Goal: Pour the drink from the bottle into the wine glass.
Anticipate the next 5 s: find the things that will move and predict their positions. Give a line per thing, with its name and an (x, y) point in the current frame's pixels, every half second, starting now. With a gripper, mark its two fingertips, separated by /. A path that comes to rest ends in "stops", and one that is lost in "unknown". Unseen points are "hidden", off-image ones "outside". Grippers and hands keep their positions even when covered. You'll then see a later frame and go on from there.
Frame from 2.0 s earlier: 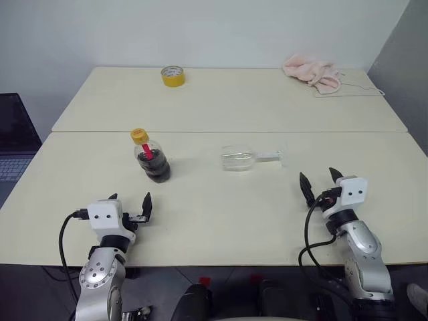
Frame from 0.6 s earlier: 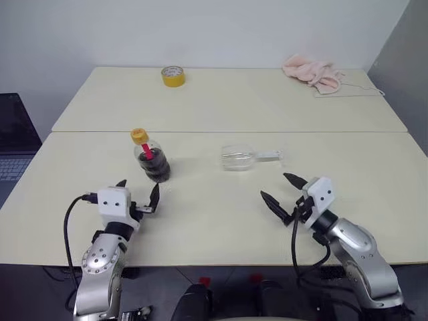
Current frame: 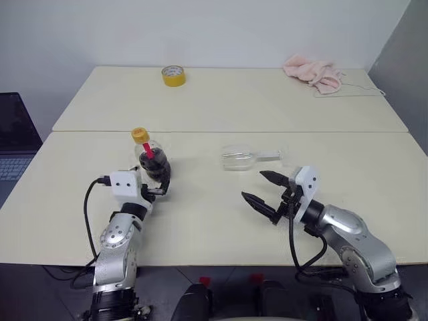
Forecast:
plastic bottle of dark drink: (152, 159) (152, 159) (154, 157) (157, 156) (193, 163) (201, 166) (202, 166) (200, 166) (201, 167) (203, 168) (188, 158)
yellow bottle cap: (139, 136) (139, 136) (142, 135) (147, 134) (188, 137) (197, 139) (199, 141) (197, 142) (198, 145) (199, 147) (184, 138)
left gripper: (138, 166)/(167, 169) (142, 158)/(170, 159) (145, 154)/(174, 159) (149, 153)/(173, 157) (184, 159)/(207, 167) (193, 163)/(216, 170) (193, 163)/(216, 171) (191, 161)/(213, 169) (192, 161)/(213, 169) (194, 161)/(217, 169) (180, 153)/(203, 159)
right gripper: (241, 192)/(259, 172) (240, 189)/(258, 167) (239, 185)/(257, 162) (238, 181)/(257, 158) (201, 152)/(222, 128) (182, 142)/(205, 120) (184, 137)/(197, 125) (183, 138)/(191, 129) (185, 144)/(191, 132) (203, 136)/(204, 129) (201, 147)/(208, 131)

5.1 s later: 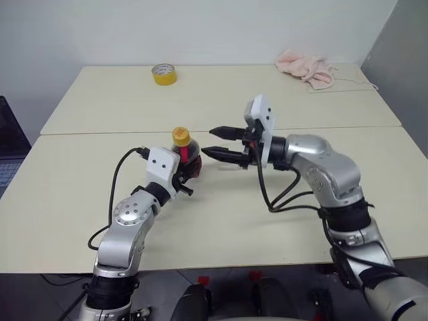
plastic bottle of dark drink: (185, 156) (179, 160) (177, 167) (177, 167) (176, 166) (173, 165) (171, 166) (179, 168) (180, 167) stops
yellow bottle cap: (181, 136) (176, 140) (175, 145) (175, 145) (174, 145) (169, 143) (166, 144) (177, 147) (178, 146) stops
left gripper: (177, 152)/(200, 157) (170, 156)/(191, 162) (167, 163)/(187, 169) (167, 163)/(187, 169) (166, 162)/(187, 168) (164, 162)/(184, 167) (162, 163)/(182, 168) (169, 164)/(190, 170) (170, 164)/(192, 169) stops
right gripper: (201, 149)/(209, 131) (181, 152)/(193, 135) (165, 150)/(181, 135) (165, 152)/(181, 136) (167, 148)/(176, 137) (163, 148)/(167, 135) (163, 150)/(166, 133) (179, 154)/(189, 128) (175, 151)/(190, 127) (172, 148)/(191, 126) (177, 149)/(195, 127)

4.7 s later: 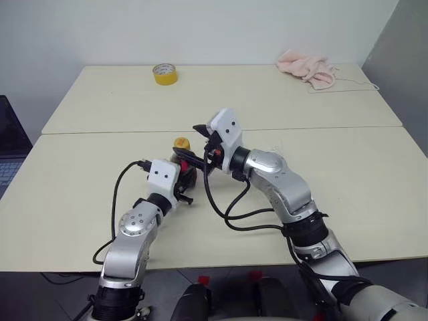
right gripper: (173, 148)/(193, 126) (179, 150)/(196, 127) (186, 152)/(200, 128) (173, 152)/(191, 127) (175, 148)/(193, 125) (178, 147)/(196, 125) (199, 146)/(216, 124) (201, 146)/(218, 124) (188, 147)/(206, 125) (175, 148)/(193, 126) (178, 148)/(196, 126)

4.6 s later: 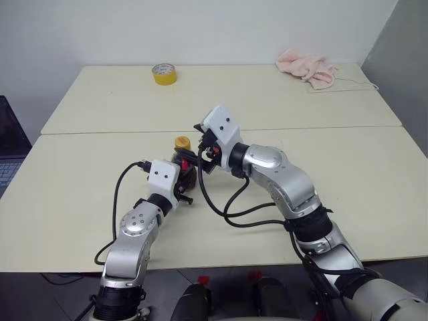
yellow bottle cap: (183, 144) (183, 144) (183, 143) (183, 143) (183, 142) (182, 141) (179, 138) (203, 147) (267, 172) (289, 195) (294, 201)
right gripper: (175, 148)/(193, 126) (179, 148)/(197, 126) (183, 147)/(201, 126) (177, 148)/(195, 128) (169, 148)/(186, 130) (172, 144)/(184, 132) (170, 140)/(181, 131) (194, 148)/(205, 140) (259, 173)/(269, 165) (282, 196)/(291, 189) (281, 210)/(297, 194)

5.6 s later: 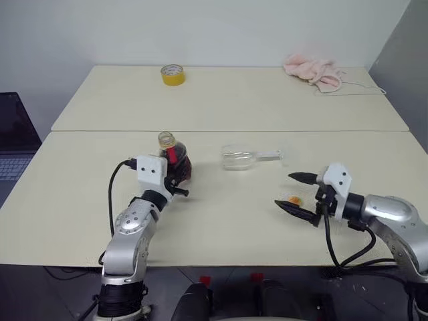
plastic bottle of dark drink: (175, 159) (167, 148) (160, 139) (155, 136) (155, 136) (156, 136) (156, 136) (156, 136) (153, 137) stops
clear wine glass: (251, 156) (251, 156) (251, 156) (251, 156) (251, 156) (251, 156) (251, 156) (251, 156) (249, 152) (231, 143) (204, 152)
left gripper: (165, 155)/(187, 159) (156, 144)/(178, 148) (149, 136)/(171, 140) (143, 136)/(171, 140) (142, 148)/(171, 153) (149, 162)/(177, 170) (181, 162)/(204, 177) (195, 161)/(216, 178) (196, 161)/(218, 178) (182, 180)/(201, 197) (172, 191)/(189, 210)
right gripper: (274, 201)/(288, 175) (235, 183)/(250, 155) (205, 172)/(221, 143) (202, 170)/(218, 141) (217, 177)/(233, 149) (241, 183)/(255, 158) (256, 168)/(265, 143) (259, 159)/(264, 135) (259, 154)/(262, 141) (238, 153)/(241, 146) (203, 167)/(214, 163)

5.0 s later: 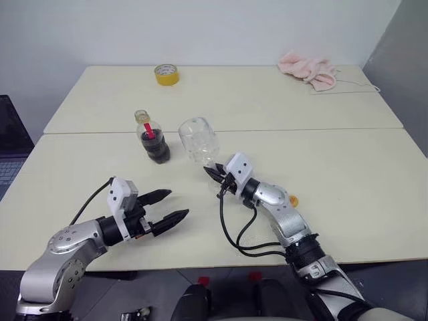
plastic bottle of dark drink: (152, 137) (152, 137) (152, 137) (152, 137) (156, 137) (157, 136) (157, 136) (157, 136) (158, 136) (161, 135) (165, 133)
clear wine glass: (204, 152) (205, 154) (219, 162) (222, 162) (225, 162) stops
left gripper: (172, 191)/(189, 210) (173, 188)/(189, 207) (176, 182)/(193, 202) (176, 182)/(193, 202) (176, 178)/(196, 196) (162, 170)/(187, 181) (139, 150)/(168, 159) (136, 148)/(167, 155) (145, 141)/(173, 150) (150, 137)/(175, 144) (153, 135)/(177, 141)
right gripper: (203, 167)/(214, 163) (203, 167)/(213, 165) (202, 173)/(226, 160) (208, 176)/(230, 158) (223, 200)/(237, 175) (244, 209)/(256, 179) (245, 213)/(256, 179) (245, 205)/(257, 171) (243, 201)/(256, 166) (244, 196)/(257, 161) (244, 192)/(258, 158)

